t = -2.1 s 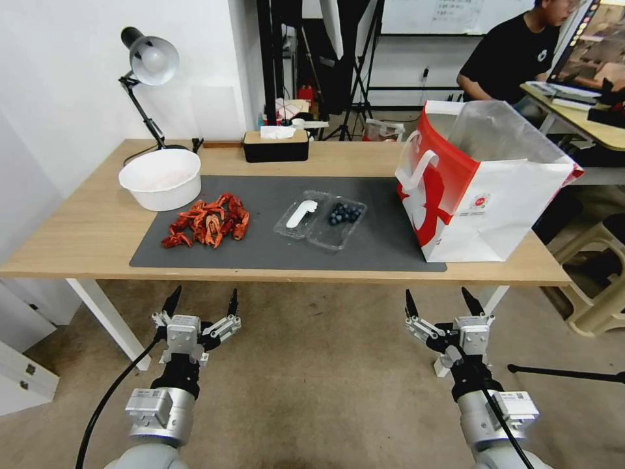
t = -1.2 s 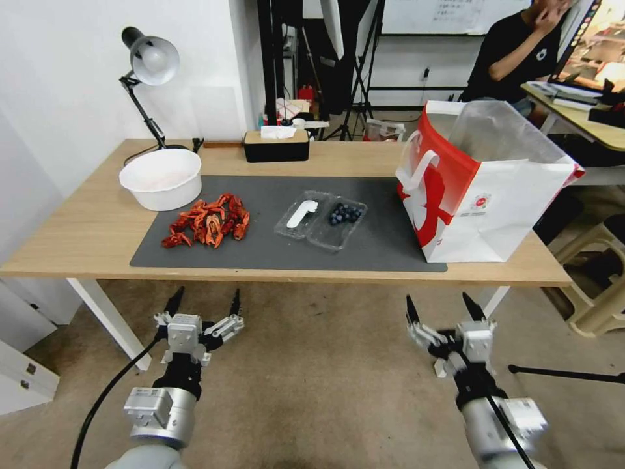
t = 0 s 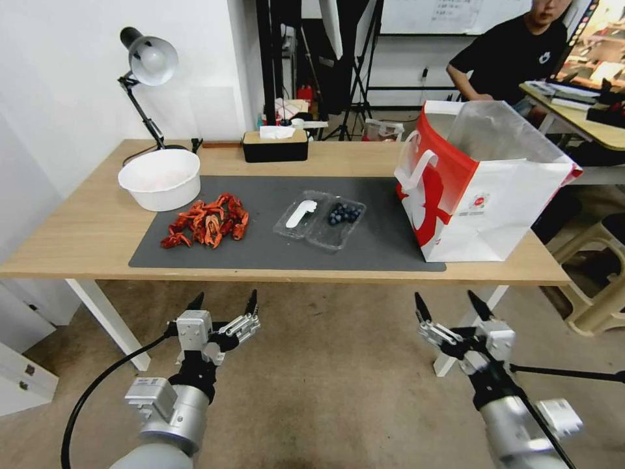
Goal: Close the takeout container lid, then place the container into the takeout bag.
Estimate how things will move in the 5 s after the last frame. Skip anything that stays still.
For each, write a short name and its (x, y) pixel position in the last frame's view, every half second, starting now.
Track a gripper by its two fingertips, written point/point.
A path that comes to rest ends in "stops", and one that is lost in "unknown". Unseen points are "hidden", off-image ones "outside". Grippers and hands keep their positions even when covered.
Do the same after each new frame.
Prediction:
robot's left gripper: (205, 294)/(255, 291) (199, 297)/(249, 293) (193, 305)/(243, 300) (187, 311)/(237, 304) (186, 312)/(236, 305) (186, 311)/(236, 304) (185, 310)/(235, 303) (184, 309)/(234, 301) (185, 309)/(234, 301) (189, 311)/(239, 304) (190, 310)/(240, 304)
robot's right gripper: (469, 292)/(418, 295) (428, 262)/(387, 265) (393, 232)/(354, 228) (378, 229)/(338, 224) (373, 237)/(334, 233) (372, 243)/(333, 238) (376, 246)/(337, 240) (383, 252)/(344, 245) (395, 249)/(355, 242) (407, 248)/(368, 240) (396, 232)/(357, 223)

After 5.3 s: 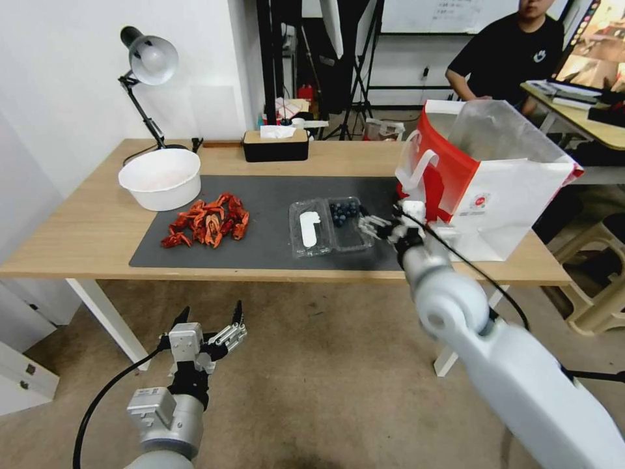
clear plastic blueberry container: (331, 227) (331, 227) (331, 227) (331, 227) (331, 227) (331, 227) (331, 227) (330, 226) (331, 219) (336, 219) (341, 218)
robot's left gripper: (191, 308)/(240, 302) (202, 307)/(250, 302) (225, 298)/(265, 286) (291, 271)/(314, 248) (329, 258)/(355, 233) (329, 258)/(356, 234) (323, 257)/(350, 233) (320, 254)/(344, 229) (321, 240)/(348, 219) (314, 231)/(350, 224) (313, 219)/(352, 223)
robot's right gripper: (403, 208)/(362, 206) (447, 233)/(400, 244) (458, 309)/(408, 319) (465, 319)/(411, 326) (468, 325)/(413, 330) (469, 323)/(415, 326) (467, 323)/(414, 326) (464, 326)/(411, 330) (461, 328)/(409, 332) stops

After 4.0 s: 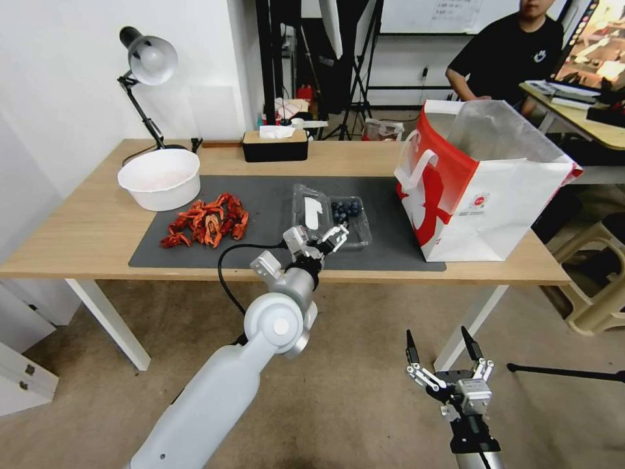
clear plastic blueberry container: (331, 219) (336, 219) (341, 218) (346, 217) (349, 217) (349, 218) stops
robot's left gripper: (321, 240)/(348, 219) (314, 231)/(350, 224) (313, 219)/(352, 223) (337, 211)/(375, 225) (368, 223)/(406, 239) (354, 227)/(386, 226) (360, 229)/(370, 228) (365, 229)/(365, 229) (374, 230)/(374, 230) (366, 229)/(366, 229) (362, 229)/(363, 229)
robot's right gripper: (461, 328)/(409, 332) (462, 330)/(409, 334) (463, 332)/(410, 336) (468, 331)/(415, 335) (473, 330)/(419, 333) (476, 325)/(422, 328) (478, 287)/(435, 279) (444, 242)/(430, 218) (431, 239)/(415, 215) (411, 219)/(397, 194) (392, 225)/(370, 201)

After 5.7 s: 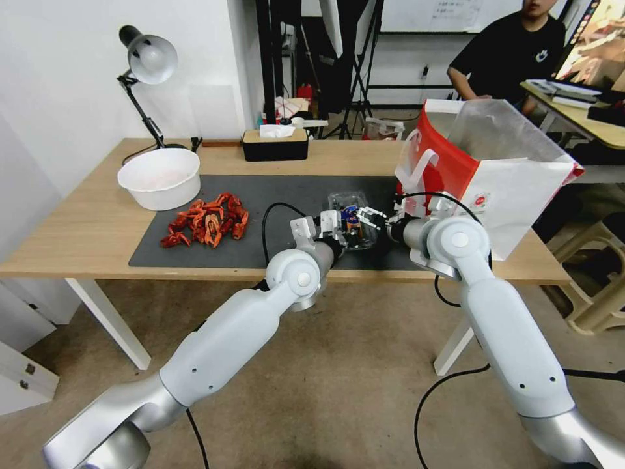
clear plastic blueberry container: (352, 221) (352, 220) (351, 220) (351, 220) (351, 220) (352, 221) (353, 222) (352, 221) (346, 209) (358, 144) (422, 74)
robot's left gripper: (359, 229)/(360, 229) (359, 227)/(360, 227) (357, 226)/(357, 226) (358, 226)/(358, 226) (357, 225)/(357, 225) (355, 224)/(355, 224) (346, 219)/(346, 219) (303, 227)/(303, 227) (234, 254)/(258, 256) (195, 289)/(240, 290) (195, 297)/(240, 296)
robot's right gripper: (384, 229)/(355, 212) (380, 230)/(350, 214) (371, 231)/(341, 214) (367, 231)/(339, 214) (368, 231)/(345, 216) (364, 228)/(356, 223) (363, 224)/(363, 224) (364, 221)/(364, 221) (355, 210)/(355, 210) (353, 153)/(352, 153) (459, 31)/(459, 31)

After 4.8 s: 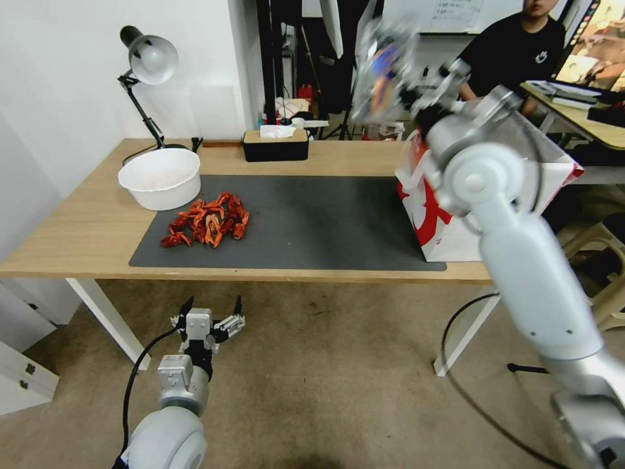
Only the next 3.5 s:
clear plastic blueberry container: (384, 71) (480, 77) hidden hidden hidden hidden hidden hidden
robot's left gripper: (195, 298)/(240, 297) (198, 299)/(243, 298) (205, 302)/(250, 302) (211, 296)/(256, 297) stops
robot's right gripper: (402, 65)/(402, 64) (561, 44)/(560, 44) (555, 103)/(541, 95) (555, 102)/(514, 89) (528, 138)/(472, 139) (512, 265)/(456, 264) (488, 297)/(437, 294) (489, 295)/(437, 293)

